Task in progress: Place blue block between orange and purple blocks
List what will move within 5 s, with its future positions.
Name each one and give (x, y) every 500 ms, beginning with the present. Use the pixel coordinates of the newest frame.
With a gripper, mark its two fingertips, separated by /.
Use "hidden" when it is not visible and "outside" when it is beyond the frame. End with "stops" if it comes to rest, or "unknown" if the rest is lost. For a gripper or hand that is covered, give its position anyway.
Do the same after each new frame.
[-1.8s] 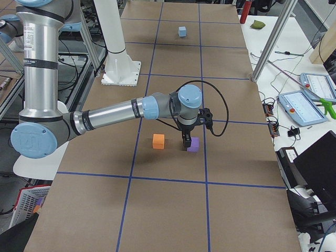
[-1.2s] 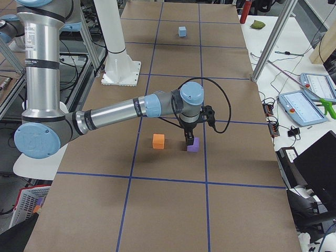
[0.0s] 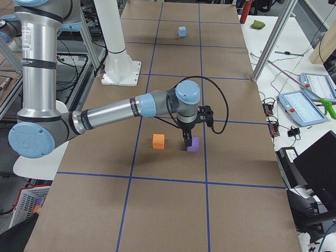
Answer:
light blue block: (182, 31) (182, 31) (182, 31) (182, 31) (182, 31) (182, 31) (183, 44) (184, 58) (184, 72) (177, 86) (176, 87)
robot's left gripper: outside outside/(186, 2) (185, 9)/(186, 13) (184, 19)/(185, 24) (182, 25)/(183, 30) (182, 28)/(183, 33) (184, 33)/(185, 37) (187, 49)/(188, 52) (185, 72)/(185, 77) (177, 83)/(177, 89) (176, 86)/(175, 91)
robot's right gripper: (184, 128)/(187, 144) (184, 133)/(186, 150) (180, 138)/(181, 155) (179, 141)/(179, 159) (179, 141)/(180, 159) (178, 140)/(179, 157) (179, 139)/(180, 156) (181, 135)/(182, 153) (180, 136)/(181, 154) (179, 135)/(180, 152) (180, 132)/(182, 149)

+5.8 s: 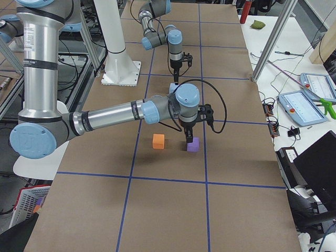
light blue block: (174, 90) (174, 90) (174, 90) (174, 90) (174, 90) (174, 90) (174, 90) (174, 90) (175, 89) (178, 89) (178, 104)
robot's left gripper: (178, 77)/(177, 85) (186, 53)/(186, 59) (193, 35)/(193, 41) stops
robot's right gripper: (186, 123)/(189, 140) (194, 99)/(193, 113) (186, 84)/(183, 95) (179, 80)/(176, 90) (178, 82)/(175, 91) (176, 83)/(174, 92) (175, 84)/(173, 92) (175, 83)/(175, 91) (176, 87)/(176, 94) (179, 86)/(179, 92) (180, 101)/(180, 108)

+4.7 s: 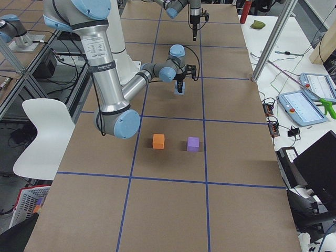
light blue block: (180, 88) (176, 117) (173, 135) (173, 140) (175, 143) stops
robot's right gripper: (181, 88)/(181, 95) (178, 114)/(178, 122) (174, 132)/(173, 141) (174, 138)/(173, 147) (177, 140)/(176, 149) (178, 141)/(177, 149) (179, 139)/(178, 148) (179, 140)/(179, 149) (179, 139)/(179, 148) (179, 139)/(178, 148) (178, 133)/(178, 147)

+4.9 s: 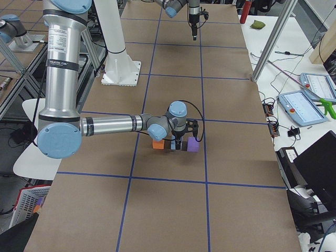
robot's left gripper: (194, 35)/(195, 40) (194, 35)/(195, 39) (191, 25)/(191, 29) (196, 6)/(193, 11) outside outside outside stops
robot's right gripper: (179, 135)/(178, 148) (176, 128)/(176, 142) (182, 127)/(180, 143) (198, 130)/(198, 147) (199, 137)/(201, 154) (197, 139)/(198, 157) (194, 139)/(197, 156) (191, 135)/(194, 152) (191, 132)/(194, 150) (192, 131)/(195, 148) (192, 129)/(195, 146)

